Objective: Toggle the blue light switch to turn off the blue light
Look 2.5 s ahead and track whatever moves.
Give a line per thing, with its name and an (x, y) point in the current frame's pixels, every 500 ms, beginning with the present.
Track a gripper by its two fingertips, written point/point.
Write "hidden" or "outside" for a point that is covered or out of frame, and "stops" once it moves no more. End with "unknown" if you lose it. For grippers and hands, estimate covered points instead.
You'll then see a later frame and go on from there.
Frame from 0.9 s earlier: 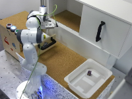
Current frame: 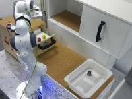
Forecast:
gripper: (37, 21)/(30, 22) (24, 20)/(16, 22) (17, 21)/(9, 22) (16, 21)/(11, 22) (14, 22)/(14, 22) (14, 23)/(14, 23)

